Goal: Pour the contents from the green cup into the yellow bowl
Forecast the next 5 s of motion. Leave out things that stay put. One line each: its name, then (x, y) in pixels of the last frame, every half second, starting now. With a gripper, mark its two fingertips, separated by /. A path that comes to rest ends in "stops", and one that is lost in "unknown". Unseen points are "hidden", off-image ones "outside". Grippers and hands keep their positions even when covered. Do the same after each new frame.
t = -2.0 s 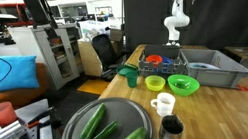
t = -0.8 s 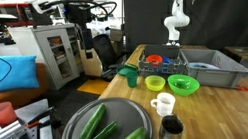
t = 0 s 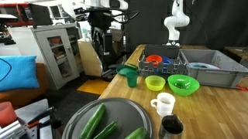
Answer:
black robot gripper: (107, 62)/(97, 52) (110, 71)/(105, 59) (121, 80)/(116, 66) (122, 81)/(117, 67) (123, 81)/(118, 68) (124, 82)/(119, 69) (125, 82)/(119, 69) (128, 81)/(121, 69) (134, 80)/(122, 71) (135, 78)/(121, 72) (136, 78)/(122, 72)

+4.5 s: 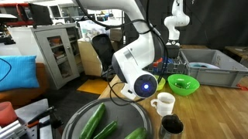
dark green cup: hidden hidden hidden hidden hidden (132, 73) (132, 69) (136, 70) (148, 74) (159, 77) (162, 80)
black robot gripper: (135, 78)/(121, 72) (135, 78)/(122, 72) (136, 77)/(123, 73) (136, 77)/(126, 73) (136, 76)/(128, 72) (137, 72)/(128, 68) (135, 68)/(128, 64) (139, 69)/(132, 64) (148, 74)/(145, 68) (157, 77)/(157, 71) (158, 80)/(160, 74)

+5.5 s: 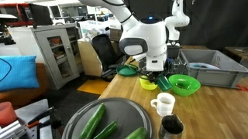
dark green cup: (164, 83) (163, 79) (157, 77) (156, 76) (156, 73) (151, 69) (148, 72) (154, 72) (157, 73) (159, 71) (160, 69)
black robot gripper: (158, 83)/(164, 76) (157, 79)/(163, 72) (151, 78)/(156, 71) (150, 77)/(155, 70) (150, 75)/(155, 67) (144, 73)/(149, 64) (142, 76)/(146, 66) (148, 77)/(153, 66) (151, 77)/(155, 66) (153, 76)/(157, 65) (154, 74)/(158, 63)

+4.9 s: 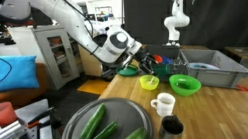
dark green cup: (160, 69) (161, 68) (163, 65) (164, 57) (153, 54) (137, 54) (129, 62) (121, 69) (116, 72) (119, 74) (122, 76)
black robot gripper: (154, 75)/(158, 63) (154, 73)/(157, 62) (156, 71)/(160, 59) (156, 62)/(162, 49) (145, 58)/(153, 46) (130, 56)/(137, 46) (125, 63)/(129, 55) (117, 69)/(121, 62) (111, 71)/(115, 65) (115, 73)/(118, 66) (118, 75)/(121, 68)

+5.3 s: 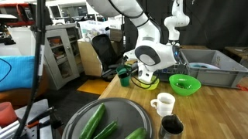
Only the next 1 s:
black robot gripper: (121, 76)/(123, 70) (126, 78)/(122, 66) (131, 75)/(124, 63)

